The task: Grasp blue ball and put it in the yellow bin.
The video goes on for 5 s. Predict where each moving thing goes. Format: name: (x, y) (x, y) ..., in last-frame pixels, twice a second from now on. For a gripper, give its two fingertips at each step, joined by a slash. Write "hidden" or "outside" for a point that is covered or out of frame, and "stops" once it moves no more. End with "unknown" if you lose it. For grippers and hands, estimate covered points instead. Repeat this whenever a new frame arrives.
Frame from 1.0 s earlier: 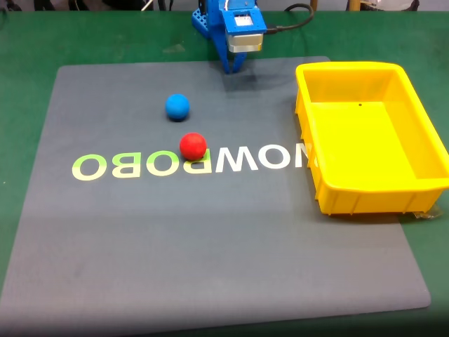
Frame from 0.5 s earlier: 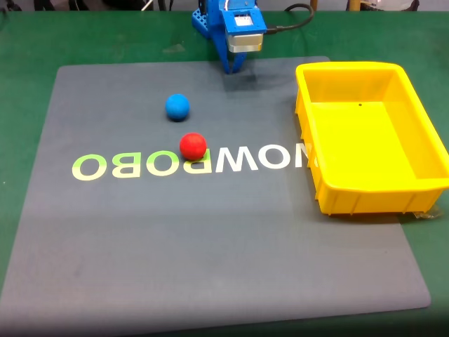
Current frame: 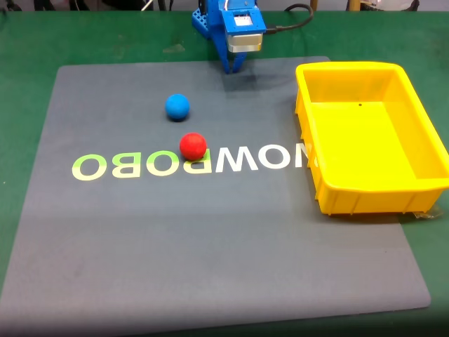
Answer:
blue ball: (177, 107) (177, 107) (177, 107) (177, 107) (177, 107) (180, 99) (185, 79) (190, 58) (230, 47) (324, 50) (367, 79)
gripper: (227, 73)/(234, 72) (209, 70)/(240, 71) (168, 61)/(215, 67) (157, 85)/(205, 91) (156, 104)/(203, 111) (161, 107)/(205, 112) (168, 89)/(205, 93) (175, 71)/(205, 75) (219, 62)/(243, 64) (317, 67)/(338, 64) (365, 85)/(389, 76)

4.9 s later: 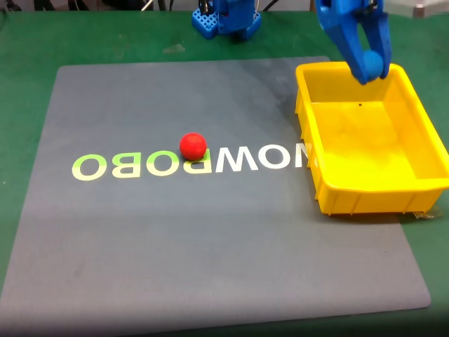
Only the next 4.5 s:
blue ball: (369, 65) (361, 132) (389, 139) (392, 138) stops
gripper: (363, 84)/(383, 78) (369, 86)/(410, 69) (368, 58)/(416, 40) (283, 59)/(306, 52) (228, 68)/(236, 67) (223, 79)/(230, 78) (222, 75)/(229, 75) stops

